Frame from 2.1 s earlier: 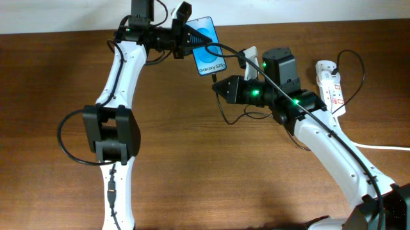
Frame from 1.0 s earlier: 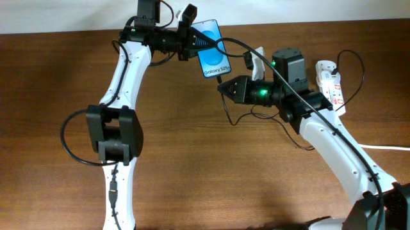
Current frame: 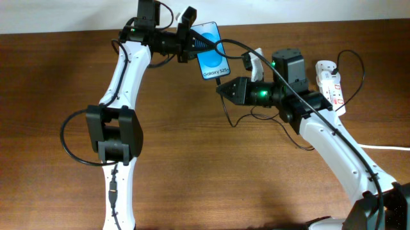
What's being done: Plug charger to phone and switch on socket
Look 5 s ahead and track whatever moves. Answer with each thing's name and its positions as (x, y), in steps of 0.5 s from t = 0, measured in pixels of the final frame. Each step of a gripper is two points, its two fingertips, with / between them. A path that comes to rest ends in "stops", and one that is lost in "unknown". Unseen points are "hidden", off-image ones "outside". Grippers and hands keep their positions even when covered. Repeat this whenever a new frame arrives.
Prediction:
blue-screen Galaxy smartphone: (211, 50) (206, 67) (195, 85) (192, 100) (193, 103) (194, 104) (196, 106) stops
robot's left gripper: (216, 47)/(216, 47) (220, 49)/(220, 49) (194, 83)/(194, 83) (195, 99)/(196, 98) (196, 101)/(196, 101) (202, 107)/(203, 107) (195, 109)/(203, 106) (174, 106)/(184, 104) (107, 67)/(135, 57) (102, 67)/(131, 57) (102, 67)/(131, 57)
robot's right gripper: (219, 88)/(221, 88) (222, 78)/(235, 79) (243, 89)/(259, 94) (244, 92)/(262, 97) (244, 92)/(262, 96) (244, 92)/(262, 96) (244, 92)/(262, 96) (244, 92)/(263, 96) (242, 93)/(264, 97) (244, 96)/(266, 101) (311, 118)/(336, 135)

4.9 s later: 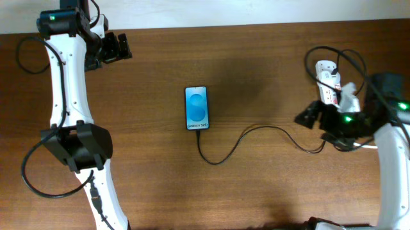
robot's right gripper: (298, 118)/(322, 134) (370, 93)/(397, 115) outside outside (366, 74)/(382, 92) (348, 78)/(366, 94) (344, 80)/(364, 96) (344, 83)/(366, 98) (345, 82)/(368, 95) stops

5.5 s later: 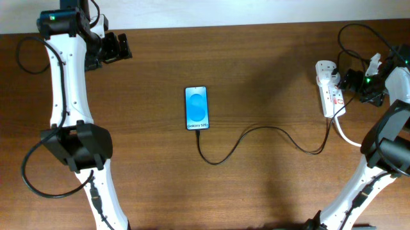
robot's right gripper: (341, 82)/(365, 94) (341, 82)/(364, 94) (339, 83)/(363, 96) (357, 84)/(375, 104) (409, 50)/outside (293, 68)/(325, 69) (290, 71)/(324, 71) (290, 71)/(324, 71) (283, 69)/(321, 59) (289, 126)/(329, 116) (282, 140)/(317, 131)

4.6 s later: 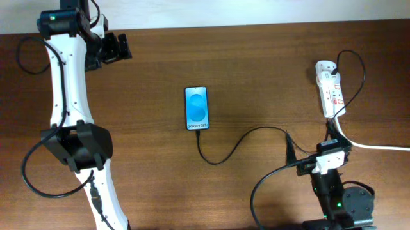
robot's left gripper: (102, 67)/(131, 57) (102, 67)/(131, 57) (102, 67)/(131, 57) (102, 67)/(131, 57) (97, 82)/(129, 78) (99, 130)/(136, 133) (103, 139)/(139, 141) (110, 144)/(145, 148) stops
robot's right gripper: (288, 133)/(326, 123) (282, 140)/(317, 131) (280, 143)/(314, 134) stops

